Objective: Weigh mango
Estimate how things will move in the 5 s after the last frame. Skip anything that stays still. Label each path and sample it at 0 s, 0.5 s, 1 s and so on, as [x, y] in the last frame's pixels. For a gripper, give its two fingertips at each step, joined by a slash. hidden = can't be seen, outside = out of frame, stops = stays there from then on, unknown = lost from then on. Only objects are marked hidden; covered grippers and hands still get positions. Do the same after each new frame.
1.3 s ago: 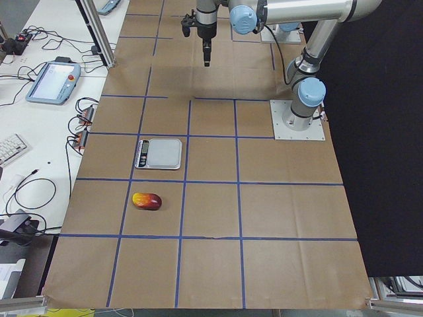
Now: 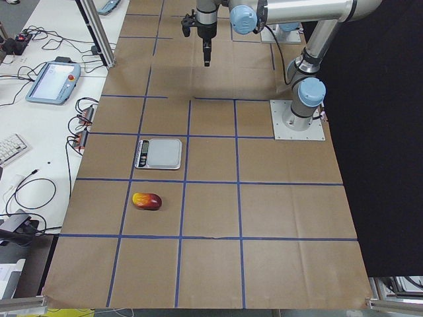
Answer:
red and yellow mango: [147, 201] [147, 201] [147, 201] [147, 201] [147, 201] [147, 201] [147, 201] [147, 201] [148, 197] [149, 187] [153, 175]
black robot gripper: [207, 66]/[207, 59] [206, 67]/[206, 59] [203, 74]/[203, 66] [193, 96]/[194, 88] [183, 118]/[185, 109] [162, 158]/[164, 147] [150, 186]/[152, 174] [145, 205]/[147, 192] [142, 212]/[144, 199] [143, 199]/[145, 188] [147, 186]/[148, 176]

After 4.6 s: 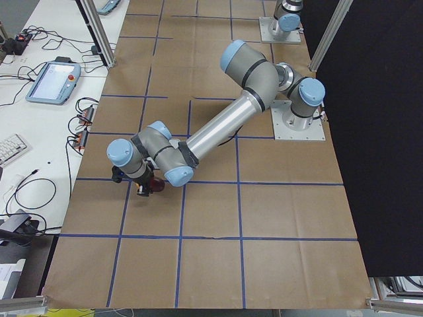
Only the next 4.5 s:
red and yellow mango: [150, 184] [155, 171] [159, 158] [163, 148] stops
black robot gripper: [143, 195]/[145, 185] [148, 182]/[150, 172] [154, 168]/[155, 159] [158, 157]/[159, 147] [157, 153]/[158, 143] [165, 134]/[166, 124] [182, 98]/[183, 89] [199, 62]/[200, 54] stops

